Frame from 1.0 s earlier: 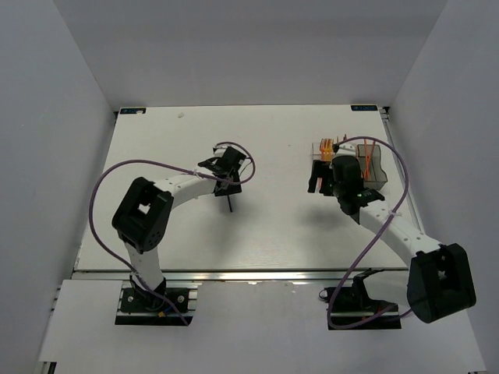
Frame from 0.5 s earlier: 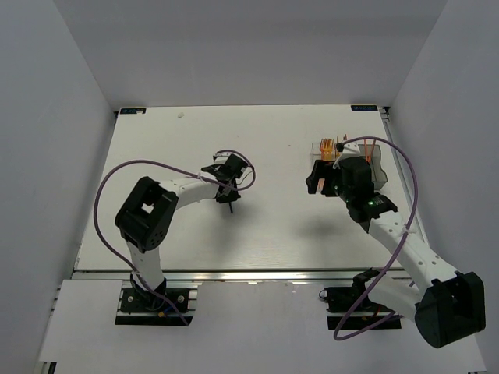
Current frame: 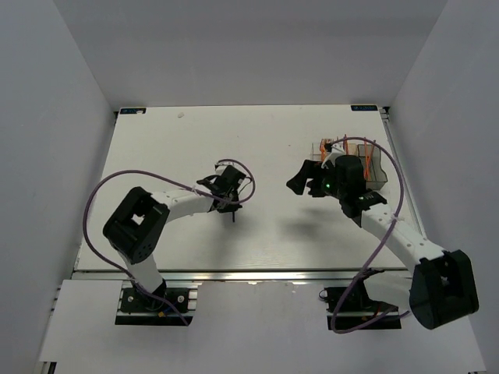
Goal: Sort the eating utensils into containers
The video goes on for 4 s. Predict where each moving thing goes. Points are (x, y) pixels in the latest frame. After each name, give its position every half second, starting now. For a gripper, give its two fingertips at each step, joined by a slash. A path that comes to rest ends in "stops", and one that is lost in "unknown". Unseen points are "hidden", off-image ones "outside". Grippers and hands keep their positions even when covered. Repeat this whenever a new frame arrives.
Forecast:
dark chopstick: (232, 195) (251, 194) (262, 186) (299, 160) (361, 146) hidden hidden (371, 160) (371, 160)
robot's left gripper: (234, 207)/(234, 207) (251, 205)/(251, 205) (255, 204)/(255, 204) (218, 187)/(244, 187) (189, 199)/(217, 202) (190, 199)/(218, 202) (180, 195)/(208, 195) (130, 179)/(157, 165) (122, 195)/(149, 181)
robot's right gripper: (288, 183)/(306, 184) (262, 194)/(276, 200) (250, 190)/(255, 191) (304, 145)/(304, 145) (370, 134)/(370, 134) (376, 147)/(376, 147) (366, 141)/(390, 144) (354, 138)/(382, 141) (333, 187)/(359, 186)

